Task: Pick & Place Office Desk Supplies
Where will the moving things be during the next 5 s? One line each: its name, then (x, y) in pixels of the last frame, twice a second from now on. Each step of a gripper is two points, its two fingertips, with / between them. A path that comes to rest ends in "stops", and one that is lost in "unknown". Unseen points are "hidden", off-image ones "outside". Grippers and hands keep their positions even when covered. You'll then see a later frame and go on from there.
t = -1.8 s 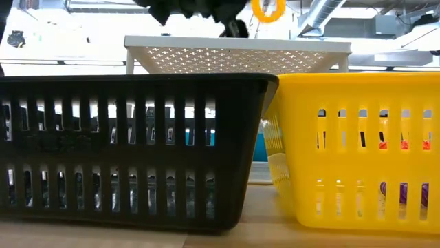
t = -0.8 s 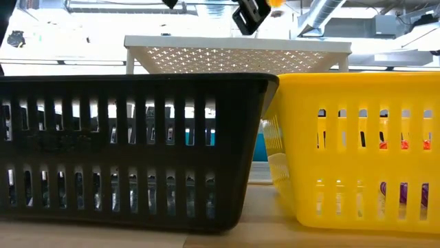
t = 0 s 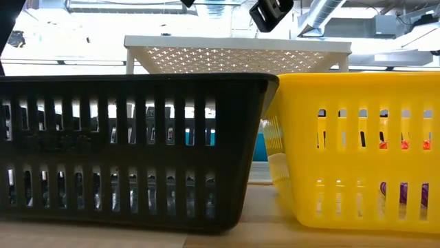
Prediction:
robot's left gripper: outside outside outside outside outside (155, 28)/(155, 22) (118, 98)/(118, 94) (122, 142)/(123, 140) (126, 142)/(126, 140) (124, 156)/(124, 155) (129, 167)/(129, 167)
robot's right gripper: outside outside outside outside outside (427, 5)/(427, 15) (416, 7)/(418, 17) (412, 13)/(416, 22) stops

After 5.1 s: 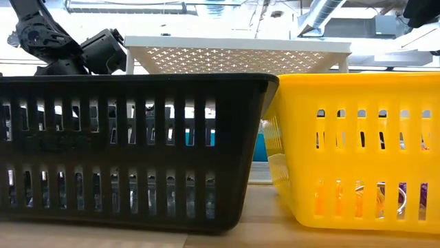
green coil keychain: hidden hidden hidden (166, 3) (269, 3) hidden hidden hidden hidden (422, 77) (394, 171)
robot's left gripper: (130, 166)/(130, 166) (138, 139)/(138, 139) (119, 84)/(119, 83) (175, 4)/(175, 3) outside outside outside outside outside outside outside

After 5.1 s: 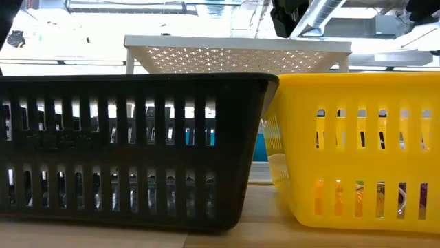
robot's left gripper: outside outside (168, 23)/(173, 19) (140, 56)/(138, 48) (177, 61)/(172, 52) (173, 70)/(169, 62) (169, 78)/(166, 72) (167, 77)/(167, 77) (181, 37)/(181, 37) outside outside
robot's right gripper: (414, 8)/(418, 16) (403, 15)/(407, 22) (388, 23)/(393, 29) (388, 26)/(393, 31) (400, 25)/(404, 30) (406, 23)/(410, 28) (405, 22)/(409, 28) (404, 22)/(409, 28) (394, 26)/(400, 30) (371, 36)/(378, 39) (395, 24)/(399, 29)

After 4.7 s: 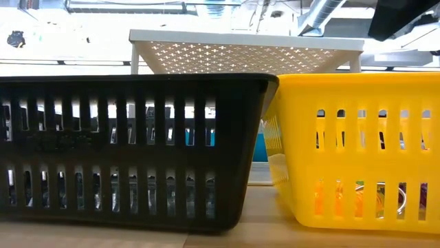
green plastic band: hidden hidden hidden (134, 7) (130, 104) (126, 194) stops
robot's left gripper: outside outside outside outside (52, 9)/outside (62, 22)/outside outside outside outside outside outside
robot's right gripper: (372, 36)/(378, 39) (429, 3)/(429, 12) outside outside outside outside (393, 6)/(398, 12) (288, 61)/(293, 63) (301, 108)/(307, 109) (316, 147)/(323, 146) (320, 156)/(328, 156)

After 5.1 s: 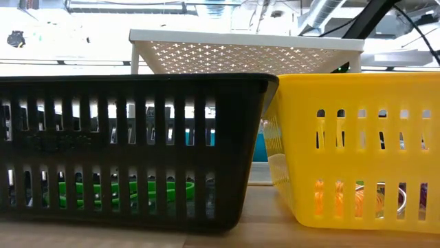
green plastic band: hidden hidden hidden hidden hidden hidden hidden hidden (167, 5) (167, 133) (166, 194)
robot's right gripper: (318, 158)/(326, 159) (320, 164)/(324, 165) (317, 161)/(317, 161) (297, 90)/(297, 90) (294, 12)/(294, 12) outside outside outside outside outside/(199, 6) outside/(199, 12)

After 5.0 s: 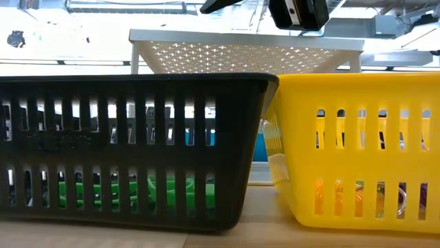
white perforated shelf: (244, 80) (244, 80) (244, 80) (245, 80) (240, 80) (233, 79) stops
robot's right gripper: outside/(199, 12) outside (267, 35)/(278, 43) (266, 72)/(277, 77) (272, 85)/(275, 86) (268, 84)/(269, 84) (269, 84)/(269, 84) outside outside outside (175, 1)/(175, 1)

